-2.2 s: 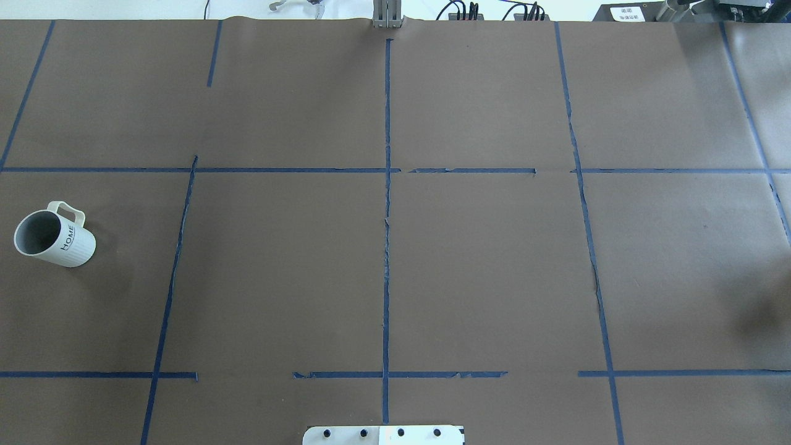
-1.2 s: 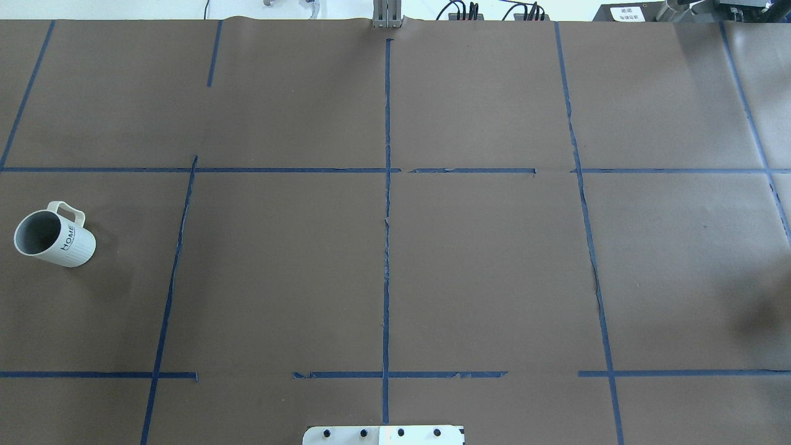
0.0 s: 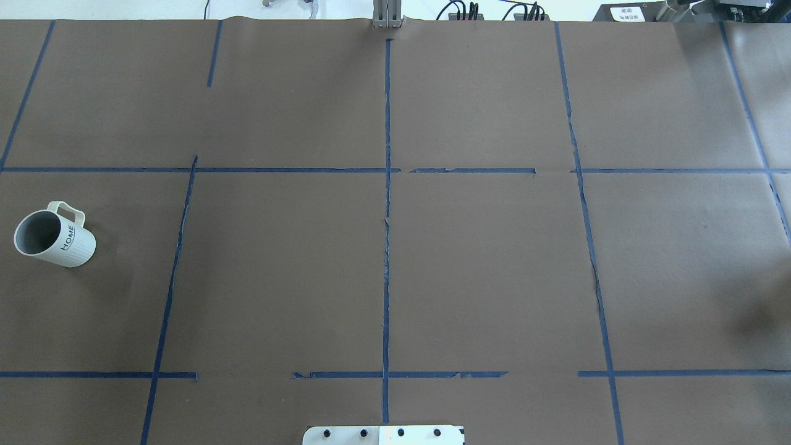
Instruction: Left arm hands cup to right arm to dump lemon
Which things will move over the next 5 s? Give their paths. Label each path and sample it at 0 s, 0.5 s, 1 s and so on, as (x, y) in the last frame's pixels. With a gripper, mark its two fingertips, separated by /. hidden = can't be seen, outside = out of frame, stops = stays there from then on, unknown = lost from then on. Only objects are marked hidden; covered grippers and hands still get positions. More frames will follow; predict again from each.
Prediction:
white mug: (56, 236) (56, 236) (56, 236) (56, 236) (56, 236) (79, 228) (160, 200) (239, 179) (311, 167) (368, 140) (389, 132)
yellow lemon: hidden hidden hidden hidden hidden hidden hidden (240, 189) (312, 177) (365, 152) hidden
robot's left gripper: outside outside outside outside/(25, 227) (3, 240)/(49, 240) (35, 236)/(41, 236) (87, 191)/(90, 191) (224, 188)/(226, 187) (310, 169)/(312, 168) (348, 149)/(350, 148) (377, 152)/(378, 150)
robot's right gripper: outside outside outside outside outside outside (766, 164)/outside (633, 116)/(686, 96) (528, 133)/(587, 112) (455, 183)/(511, 161) (416, 216)/(470, 192)

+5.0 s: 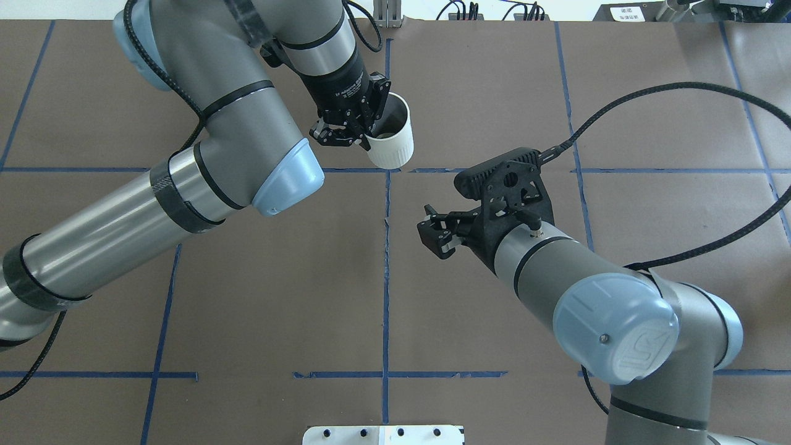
white mug: (388, 131) (411, 152) (423, 172) (430, 180) (434, 190) (439, 199) (440, 200) (444, 201) (503, 197) (563, 192) (623, 188)
robot's left gripper: (376, 151)/(378, 150) (389, 165)/(391, 164) (400, 185)/(402, 184) (407, 193)/(409, 191) (412, 199)/(414, 198) (418, 214)/(420, 212) (421, 215)/(423, 213) (411, 222)/(433, 203) (381, 207)/(433, 163) (368, 208)/(419, 163) (357, 213)/(407, 169)
robot's right gripper: (417, 216)/(471, 192) (408, 213)/(460, 189) (409, 212)/(461, 186) (409, 215)/(461, 189) (411, 214)/(463, 189) (412, 214)/(464, 189) (414, 214)/(461, 191) (417, 215)/(462, 192) (452, 218)/(497, 198) (548, 216)/(591, 201) (614, 181)/(654, 170)

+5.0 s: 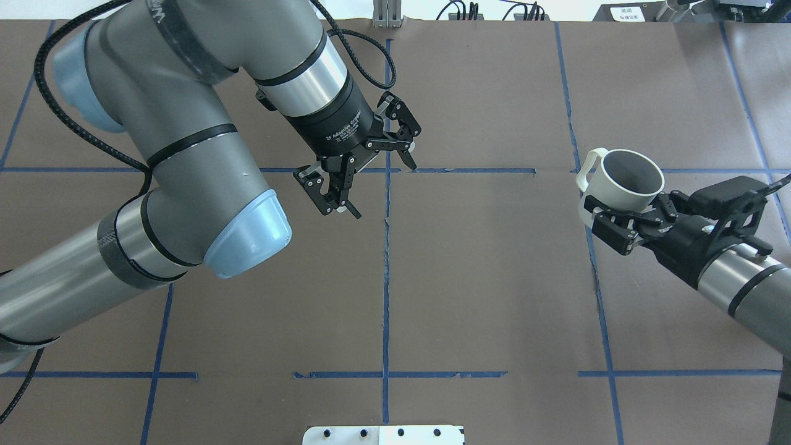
white mug: (620, 188) (688, 178) (751, 168) hidden hidden hidden hidden hidden hidden hidden hidden
robot's left gripper: (357, 213)/(407, 169) (353, 214)/(402, 170) (351, 210)/(400, 167) (349, 206)/(398, 162) (346, 199)/(395, 154) (340, 199)/(389, 154) (337, 199)/(385, 155) (331, 191)/(379, 146) (328, 184)/(376, 138) (323, 179)/(370, 134) (318, 176)/(366, 131)
robot's right gripper: (611, 183)/(652, 171) (680, 178)/(715, 168) (771, 165)/outside outside outside outside outside outside outside outside outside

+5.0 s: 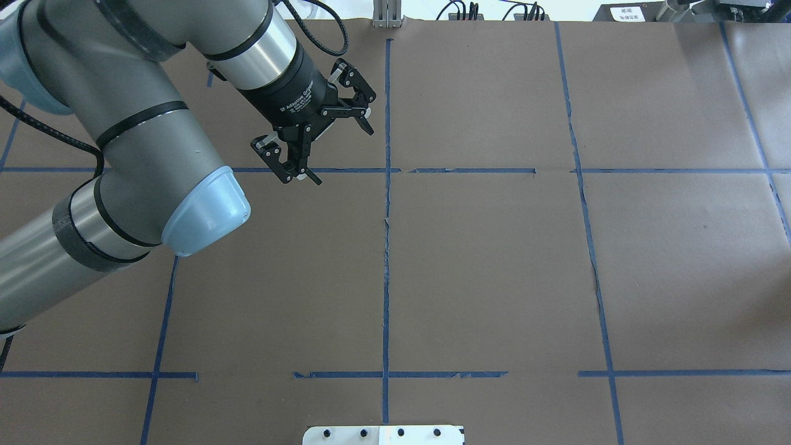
white mug: hidden hidden hidden hidden (700, 71) (580, 80) (485, 106) (454, 134) (423, 163) (397, 188) (396, 191)
robot's left gripper: (318, 177)/(366, 131) (315, 177)/(362, 132) (309, 180)/(357, 134) (305, 179)/(353, 133) (305, 168)/(353, 122) (318, 155)/(369, 110) (331, 150)/(383, 105) (336, 165)/(385, 126) (345, 184)/(394, 153) (353, 195)/(396, 173) (358, 200)/(393, 183)
robot's right gripper: outside outside outside outside (688, 59)/(698, 80) (544, 82)/(577, 80) (430, 135)/(474, 125) (395, 180)/(439, 164) (383, 194)/(428, 176) (376, 197)/(421, 177) (373, 199)/(418, 178)

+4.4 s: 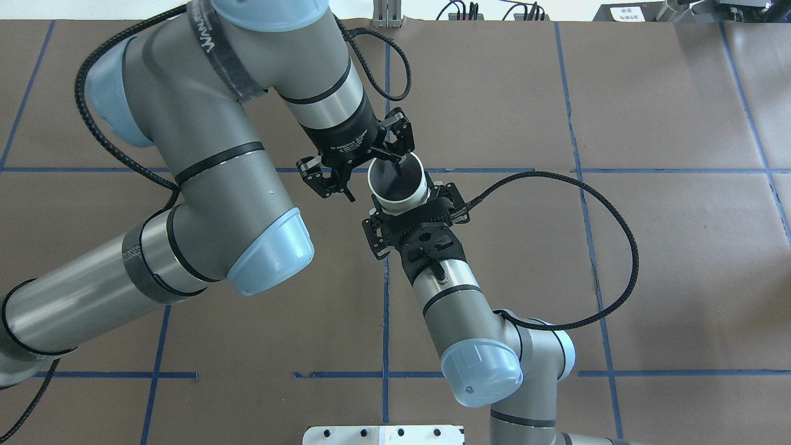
white mug: (397, 188) (396, 190) (395, 193) (391, 188) (379, 181) (309, 169) (213, 189) (109, 208) (58, 223) (43, 243) (48, 240)
robot's left gripper: (352, 194)/(397, 171) (357, 200)/(394, 181) (365, 199)/(384, 190) (371, 196)/(373, 195) (350, 187)/(353, 186) (278, 174)/(281, 173) (176, 194)/(179, 193) (74, 202)/(77, 202) (20, 220)/(23, 220) (5, 240)/(7, 240) (13, 237)/(15, 236)
robot's right gripper: (377, 196)/(422, 176) (373, 198)/(419, 178) (373, 202)/(420, 180) (372, 214)/(422, 189) (381, 227)/(429, 202) (380, 218)/(429, 193) (408, 182)/(455, 155) (504, 116)/(547, 91) (616, 81)/(658, 65) (691, 93)/(732, 83) (701, 91)/(743, 82)

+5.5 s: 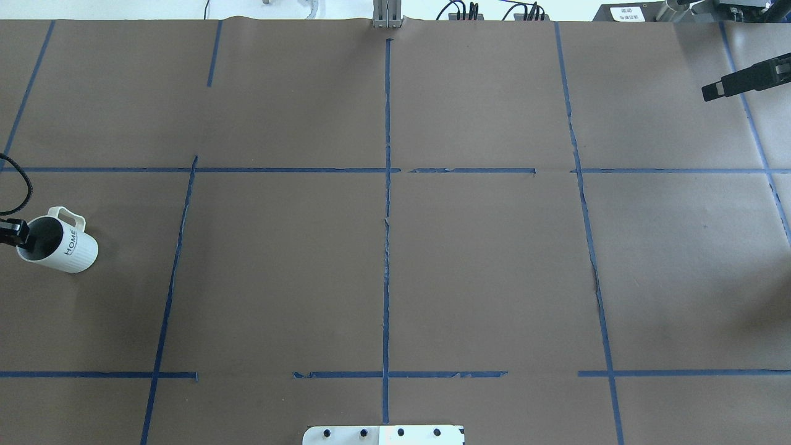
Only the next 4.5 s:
robot's left gripper: (23, 240)/(27, 240) outside/(32, 232) outside outside outside outside outside outside outside outside
robot's right gripper: (704, 93)/(744, 82) (724, 109)/(765, 97) (786, 166)/outside outside outside outside outside outside outside outside

